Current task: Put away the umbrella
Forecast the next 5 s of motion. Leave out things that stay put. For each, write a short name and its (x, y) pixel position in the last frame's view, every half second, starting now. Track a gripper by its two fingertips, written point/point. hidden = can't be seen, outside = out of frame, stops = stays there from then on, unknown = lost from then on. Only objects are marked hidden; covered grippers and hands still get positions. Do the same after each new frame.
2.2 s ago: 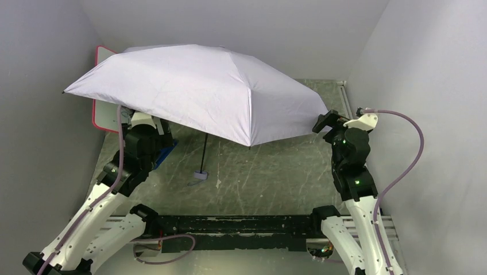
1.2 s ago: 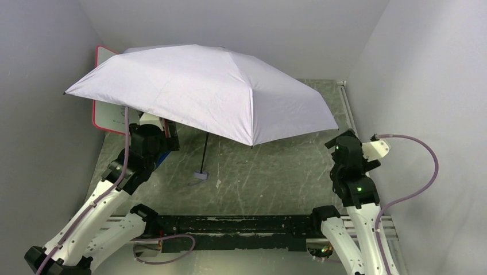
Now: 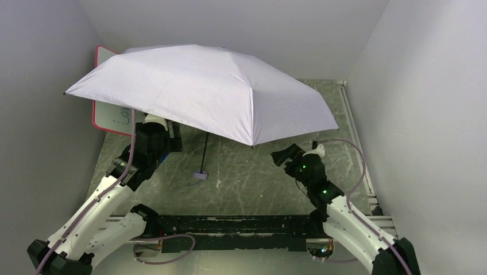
lavender folding umbrella: (209, 96) (209, 96) (209, 96) (209, 96) (210, 96) (213, 94) (226, 90) (249, 92) (269, 101) (276, 110) (277, 114)
robot's left gripper: (156, 136)/(178, 136) (159, 136)/(181, 137) (161, 137)/(182, 138) (162, 137)/(183, 138) (161, 137)/(183, 138) (161, 137)/(183, 138) (160, 137)/(184, 138) (193, 124)/(210, 129) (234, 124)/(245, 134) (260, 123)/(267, 137) (273, 116)/(277, 125)
robot's right gripper: (273, 153)/(286, 162) (238, 153)/(254, 156) (210, 137)/(227, 135) (200, 119)/(217, 116) (201, 100)/(216, 100) (208, 95)/(212, 95) (220, 85)/(220, 85) (246, 73)/(247, 73) (261, 91)/(261, 91) (265, 96)/(265, 96) (263, 98)/(264, 98)

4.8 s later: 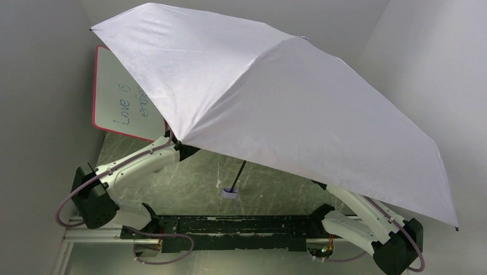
lavender folding umbrella: (275, 111) (280, 118) (275, 120) (266, 102) (247, 79) (242, 74) (247, 76) (249, 79) (250, 82) (250, 84) (255, 90)
robot's left gripper: (268, 119)/(275, 131) (277, 122)/(277, 124) (278, 120)/(279, 121) (267, 109)/(268, 110) (249, 106)/(250, 107) (244, 110)/(245, 110) (247, 114)/(248, 115) stops
robot's right gripper: (263, 98)/(263, 97) (264, 97)/(264, 97) (267, 94)/(267, 94) (264, 97)/(267, 96) (263, 94)/(267, 94) (257, 93)/(261, 93) (259, 83)/(261, 83) (261, 72)/(262, 73) (265, 64)/(268, 65) (264, 61)/(267, 63) (263, 63)/(264, 64)

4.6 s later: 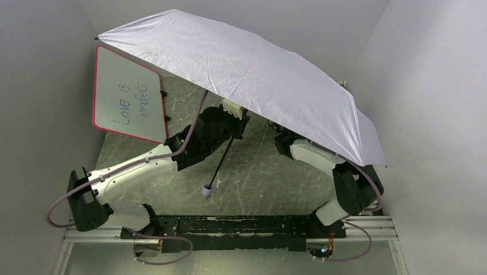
lavender folding umbrella: (250, 84) (256, 92) (262, 99) (269, 103) (284, 94) (298, 84) (292, 88) (279, 112) (283, 112) (293, 104) (303, 96)
robot's left gripper: (249, 117)/(250, 117) (249, 116)/(250, 117) (246, 130)/(247, 131) (248, 131)/(249, 132) (253, 120)/(258, 124) (260, 126)/(261, 127) (252, 137)/(253, 137) (249, 137)/(250, 138) (253, 129)/(259, 133) (256, 127)/(260, 131) (259, 132)/(260, 133)
robot's right gripper: (264, 61)/(267, 63) (263, 65)/(264, 66) (258, 97)/(259, 98) (261, 98)/(262, 99) (276, 84)/(276, 85) (292, 70)/(292, 71) (277, 92)/(278, 92) (254, 118)/(254, 119) (265, 112)/(266, 113) (289, 92)/(289, 94) (283, 94)/(284, 95)

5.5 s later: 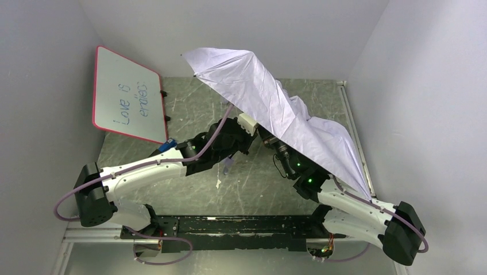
lavender folding umbrella: (278, 118) (290, 112) (293, 110) (285, 115) (274, 118) (266, 120) (264, 119) (264, 111) (263, 103) (260, 111) (253, 119)
robot's left gripper: (256, 132)/(257, 133) (254, 126)/(265, 135) (263, 132)/(263, 132) (257, 134)/(257, 135) (255, 131)/(256, 131) (256, 130)/(256, 130) (256, 125)/(256, 126) (253, 123)/(253, 124) (253, 123)/(253, 123) (250, 124)/(251, 124) (240, 134)/(240, 135)
robot's right gripper: (256, 119)/(258, 120) (270, 110)/(271, 111) (276, 103)/(278, 104) (258, 117)/(259, 118) (262, 120)/(268, 126) (262, 113)/(267, 112) (257, 97)/(262, 99) (255, 98)/(257, 99) (256, 98)/(256, 98) (247, 111)/(248, 111) (237, 123)/(238, 124)

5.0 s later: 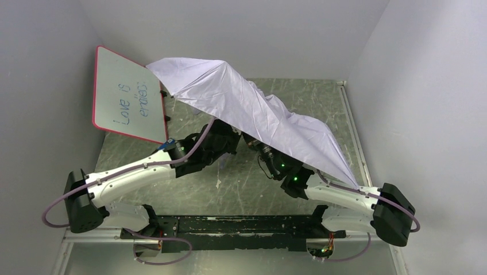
lavender folding umbrella: (253, 118) (245, 137) (242, 146) (243, 146) (246, 145) (260, 152) stops
robot's left gripper: (241, 134)/(241, 134) (224, 156)/(227, 158) (227, 158)/(234, 162) (224, 155)/(234, 160) (208, 148)/(218, 153) (207, 139)/(219, 143) (226, 140)/(237, 145) (234, 124)/(234, 124) (233, 116)/(233, 116) stops
robot's right gripper: (238, 122)/(239, 123) (225, 150)/(226, 151) (230, 167)/(231, 168) (231, 163)/(232, 164) (235, 158)/(240, 164) (244, 163)/(251, 169) (244, 173)/(254, 178) (245, 177)/(254, 182) (245, 182)/(255, 185) (254, 177)/(264, 178) (277, 155)/(288, 155)

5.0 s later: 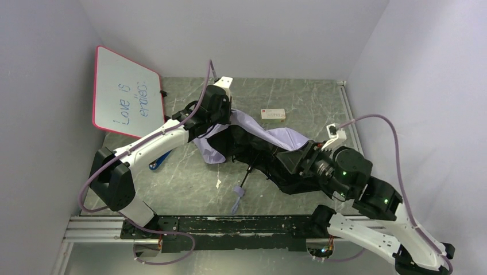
lavender folding umbrella: (260, 152) (260, 153) (260, 153) (259, 154) (256, 156) (254, 155) (253, 155) (253, 155) (253, 155) (255, 158) (256, 162)
robot's left gripper: (231, 113)/(231, 113) (233, 115)/(233, 115) (232, 115)/(239, 118) (227, 126)/(235, 129) (248, 145)/(251, 146) (245, 128)/(254, 133) (202, 95)/(204, 95) (189, 102)/(189, 102) (189, 113)/(189, 113) (204, 121)/(204, 121) (230, 141)/(230, 141)
robot's right gripper: (279, 153)/(290, 153) (275, 142)/(288, 141) (280, 142)/(293, 143) (275, 155)/(285, 157) (258, 154)/(265, 156) (265, 141)/(276, 144) (301, 143)/(302, 143) (321, 159)/(321, 159) (318, 167)/(318, 167) (310, 169)/(310, 169) (297, 173)/(297, 173)

